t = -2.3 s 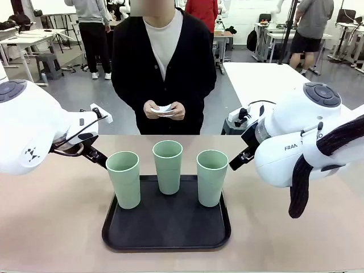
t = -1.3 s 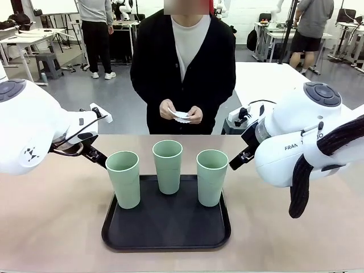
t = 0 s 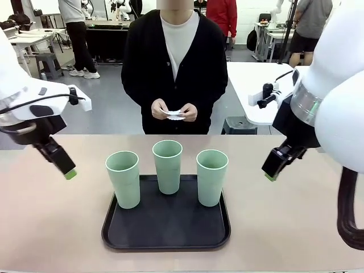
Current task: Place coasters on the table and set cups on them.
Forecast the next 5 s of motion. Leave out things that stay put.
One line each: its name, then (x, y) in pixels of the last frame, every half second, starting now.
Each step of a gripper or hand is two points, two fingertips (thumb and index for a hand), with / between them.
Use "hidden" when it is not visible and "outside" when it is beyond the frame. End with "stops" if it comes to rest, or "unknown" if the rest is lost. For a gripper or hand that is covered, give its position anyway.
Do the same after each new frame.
white paper coaster: (176, 117) (174, 118) (175, 118) (175, 118) (175, 117) (175, 117) (177, 115) (234, 131) (268, 154) (273, 160) (273, 160)
white paper coaster: (172, 112) (170, 113) (172, 113) (172, 113) (172, 113) (171, 113) (169, 113) (168, 113) (165, 114) (167, 114) (162, 114)
white paper coaster: (172, 113) (170, 113) (172, 113) (172, 114) (172, 113) (171, 113) (169, 114) (168, 114) (165, 114) (167, 114) (162, 114)
hand on the left: (167, 111)/(168, 116) (165, 112)/(165, 117) (166, 112)/(166, 117) (167, 112)/(167, 117) (166, 112)/(166, 116) (165, 112)/(166, 116) (163, 112)/(169, 116) (162, 112)/(169, 116) (159, 111)/(164, 116) (162, 111)/(168, 116) (157, 112)/(161, 117)
hand on the right: (181, 111)/(179, 115) (179, 111)/(177, 115) (179, 111)/(177, 115) (180, 111)/(178, 116) (179, 111)/(178, 116) (180, 111)/(178, 115) (182, 111)/(181, 114) (237, 128)/(245, 128) (268, 149)/(282, 151) (209, 129)/(215, 133) (172, 115)/(170, 120)
robot's left gripper: (73, 175)/(54, 156) (74, 174)/(55, 156) (44, 131)/(36, 141) (2, 138)/(2, 163) (6, 134)/(8, 161) (18, 129)/(18, 154) stops
robot's right gripper: (294, 156)/(268, 175) (295, 157)/(268, 175) (318, 155)/(305, 145) (339, 180)/(335, 154) (351, 175)/(351, 147) (352, 173)/(353, 145) stops

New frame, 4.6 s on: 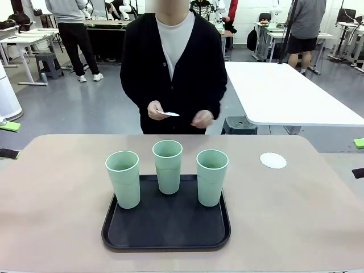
white paper coaster: (168, 114) (160, 114) (160, 114) (163, 115) (166, 114) (166, 111) (166, 111) (166, 111) (167, 110) (168, 108) (167, 107)
white paper coaster: (168, 114) (160, 114) (160, 114) (163, 115) (167, 114) (166, 111) (166, 111) (166, 111) (167, 110) stops
hand on the left: (163, 111)/(169, 116) (155, 113)/(159, 117) (155, 113)/(159, 117) (159, 113)/(162, 118) (163, 113)/(166, 117) (165, 108)/(168, 114) (165, 107)/(170, 115) (164, 108)/(171, 114) (163, 108)/(171, 113) (164, 107)/(169, 111) (163, 105)/(168, 110)
hand on the right: (193, 123)/(197, 127) (166, 113)/(163, 118) (166, 113)/(163, 117) (170, 113)/(167, 118) (173, 113)/(170, 117) (173, 111)/(172, 115) (172, 110)/(175, 114) (172, 110)/(174, 114) (172, 108)/(172, 113) (170, 106)/(171, 111) (169, 105)/(170, 110)
robot's right gripper: (354, 174)/(355, 145) (353, 173)/(353, 145) (303, 133)/(288, 122) (261, 142)/(248, 151) (270, 154)/(260, 167) (272, 144)/(268, 159) (273, 155)/(286, 174) (256, 158)/(263, 174) (251, 157)/(254, 174) (253, 156)/(257, 173) (241, 163)/(249, 182)

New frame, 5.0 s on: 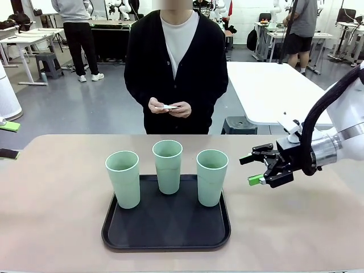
green plastic cup: (212, 177) (212, 177) (212, 177) (209, 176) (207, 175) (207, 175) (207, 175) (206, 174) (204, 172) (205, 169) (229, 125)
hand on the right: (169, 105)/(170, 110) (169, 104)/(170, 110) (169, 104)/(170, 110) (171, 103)/(170, 111) (174, 108)/(172, 113) (177, 107)/(174, 113) (177, 106)/(174, 113) (173, 107)/(174, 111) (173, 106)/(173, 110) stops
robot's right gripper: (241, 163)/(249, 182) (230, 165)/(237, 183) (225, 170)/(232, 189) (220, 174)/(227, 194) (214, 173)/(220, 193) (213, 170)/(217, 188) (209, 171)/(213, 190) (205, 173)/(207, 191) (199, 178)/(199, 184) (200, 168)/(203, 183) (223, 127)/(226, 138)

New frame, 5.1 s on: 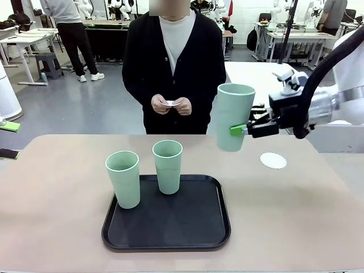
green plastic cup: (234, 116) (235, 111) (238, 111) (279, 87) (300, 63) (310, 65) (311, 67) (305, 80) (298, 101) (293, 116) (289, 127)
robot's right gripper: (227, 121)/(230, 131) (230, 116)/(232, 126) (232, 116)/(235, 126) (275, 96)/(282, 103) (291, 70)/(298, 75) (302, 73)/(309, 78) (302, 73)/(309, 78) (295, 86)/(303, 94) (290, 105)/(296, 113) (285, 120)/(291, 128) (281, 134)/(288, 141)

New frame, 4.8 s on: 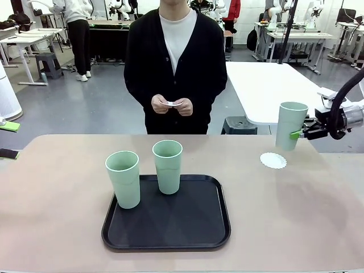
green plastic cup: (291, 125) (288, 130) (286, 133) (284, 135) (280, 138) (280, 140) stops
robot's right gripper: (283, 129)/(290, 137) (279, 135)/(286, 143) (279, 136)/(286, 143) (277, 136)/(284, 144) (273, 142)/(280, 151) (274, 142)/(281, 151) (272, 144)/(279, 153) (272, 143)/(280, 154) (273, 146)/(282, 156) (274, 146)/(284, 156) (278, 147)/(288, 156)

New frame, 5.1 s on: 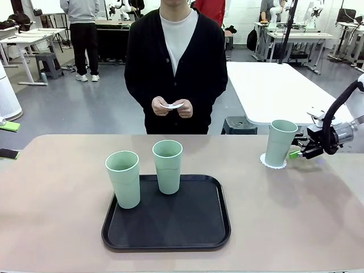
white paper coaster: (172, 106) (171, 106) (171, 105) (171, 105) (171, 105) (172, 105) (171, 106) (170, 106) (167, 107) (165, 108) (163, 108)
hand on the left: (167, 105)/(170, 110) (167, 105)/(170, 109) (167, 104)/(169, 109) (166, 104)/(169, 108) (166, 104)/(169, 108) (166, 105)/(169, 109) (165, 105)/(168, 109) (164, 105)/(167, 110) (162, 106)/(165, 111) (159, 107)/(162, 112) (158, 107)/(161, 112)
hand on the right: (173, 104)/(176, 109) (175, 104)/(175, 108) (176, 103)/(175, 108) (176, 102)/(175, 107) (176, 103)/(175, 108) (176, 103)/(176, 108) (175, 104)/(175, 109) (176, 104)/(175, 109) (178, 106)/(176, 110) (180, 108)/(176, 112) (181, 109)/(176, 113)
robot's right gripper: (280, 147)/(290, 157) (306, 143)/(314, 151) (322, 115)/(317, 126) (325, 104)/(310, 113) (326, 103)/(312, 113) (326, 103)/(311, 113) outside/(350, 118) outside outside outside outside

